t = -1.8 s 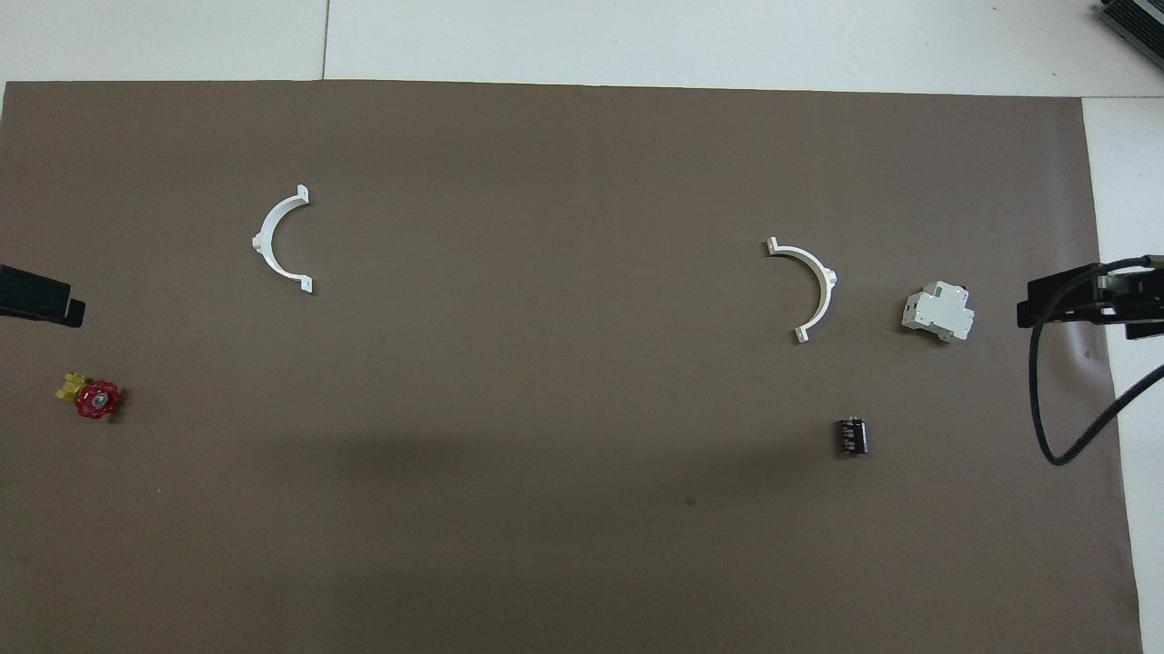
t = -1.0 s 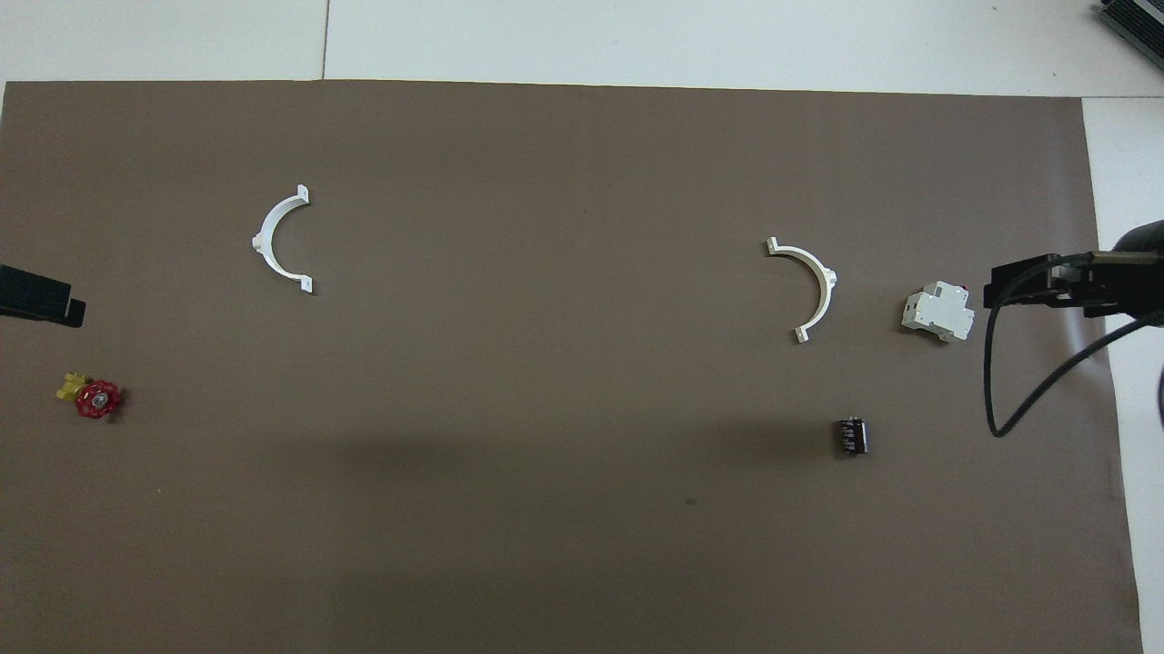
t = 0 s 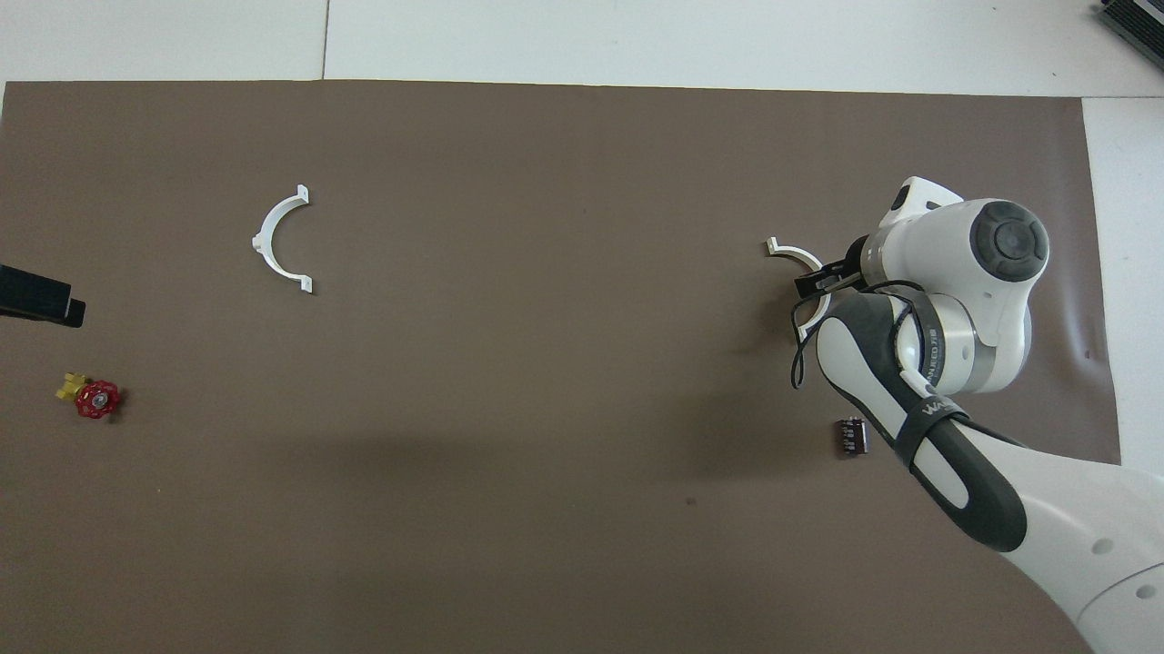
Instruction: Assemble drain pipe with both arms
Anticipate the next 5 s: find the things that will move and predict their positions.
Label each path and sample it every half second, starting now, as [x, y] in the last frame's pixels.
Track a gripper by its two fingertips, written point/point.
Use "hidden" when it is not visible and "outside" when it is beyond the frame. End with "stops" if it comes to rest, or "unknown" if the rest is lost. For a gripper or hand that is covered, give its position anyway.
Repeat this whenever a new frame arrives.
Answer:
white half-ring pipe clamp: [804, 289] [803, 289] [753, 289] [692, 297] [603, 335] [596, 341] stops
robot's left gripper: [69, 313]/outside [69, 313]/outside [69, 313]/outside [69, 313]/outside [69, 313]/outside [69, 314]/outside [84, 305]/outside [136, 284]/[43, 279] [207, 255]/[134, 250] [251, 230]/[190, 229] [270, 227]/[214, 226]
robot's right gripper: [856, 262]/[807, 282] [832, 268]/[816, 276] [824, 263]/[812, 268] [716, 286]/[701, 289] [629, 326]/[615, 330] [624, 327]/[610, 331] [625, 330]/[612, 333] [627, 332]/[611, 336] [659, 315]/[598, 325] [814, 279]/[737, 271] [1030, 304]/[938, 295]

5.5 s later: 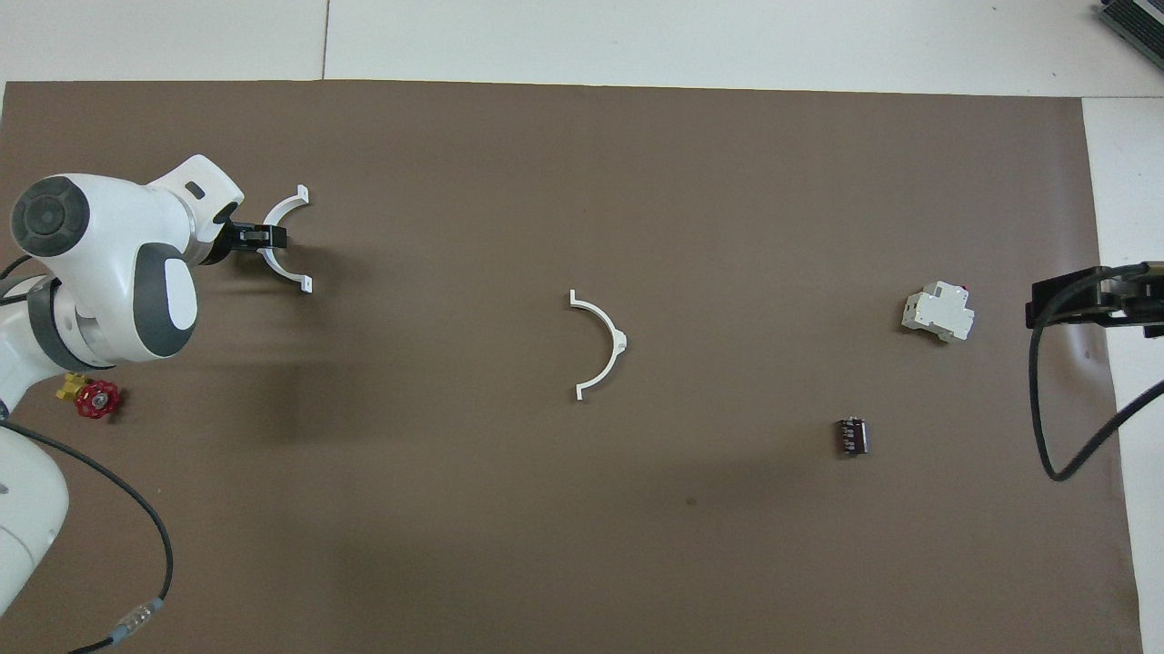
white half-ring pipe clamp: [282, 240] [291, 246] [316, 258] [406, 292] [482, 319] [529, 335] [537, 334] [546, 342] stops
robot's left gripper: [274, 236]/[228, 236] [274, 236]/[261, 236] [291, 252]/[276, 252] [388, 286]/[374, 286] [470, 315]/[456, 315] [513, 330]/[499, 330] [523, 328]/[509, 328] [531, 337]/[517, 337] stops
robot's right gripper: [1150, 322]/[1038, 314] [1118, 321]/[1012, 313] [1118, 322]/[1011, 314] stops

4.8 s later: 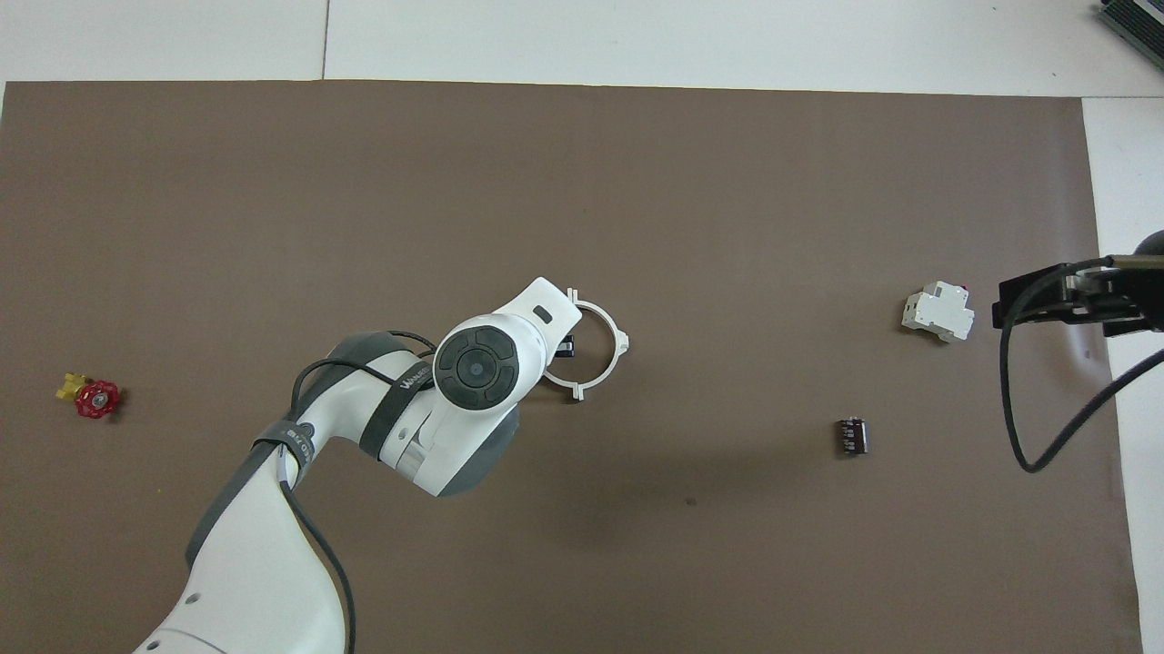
robot's left gripper: [535, 340]/[521, 340] [535, 340]/[521, 340] [536, 341]/[522, 341] [537, 343]/[524, 344] [537, 343]/[523, 344] [537, 343]/[524, 343] [537, 343]/[524, 343] [537, 343]/[523, 343] [537, 340]/[524, 341] [538, 338]/[522, 339] [558, 336]/[497, 338]

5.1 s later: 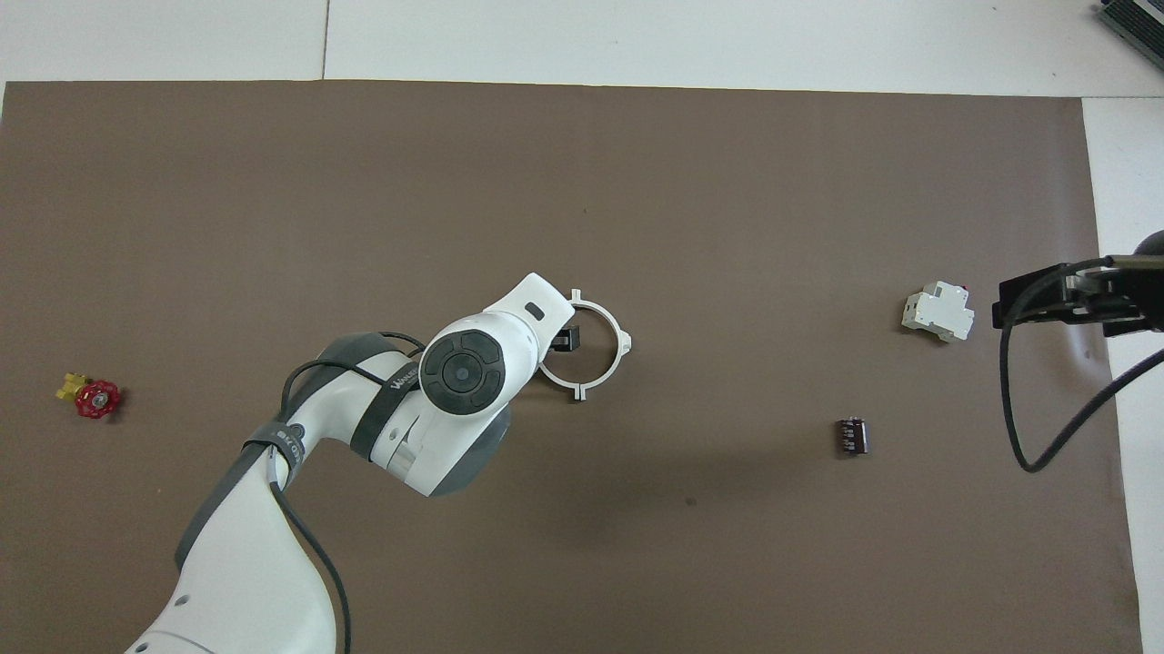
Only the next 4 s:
robot's left gripper: [556, 331]/[494, 333] [464, 290]/[396, 292] [295, 287]/[216, 280] [131, 279]/[36, 264] [71, 262]/outside [84, 291]/outside [98, 300]/outside [105, 320]/[2, 308] [107, 321]/[4, 310]

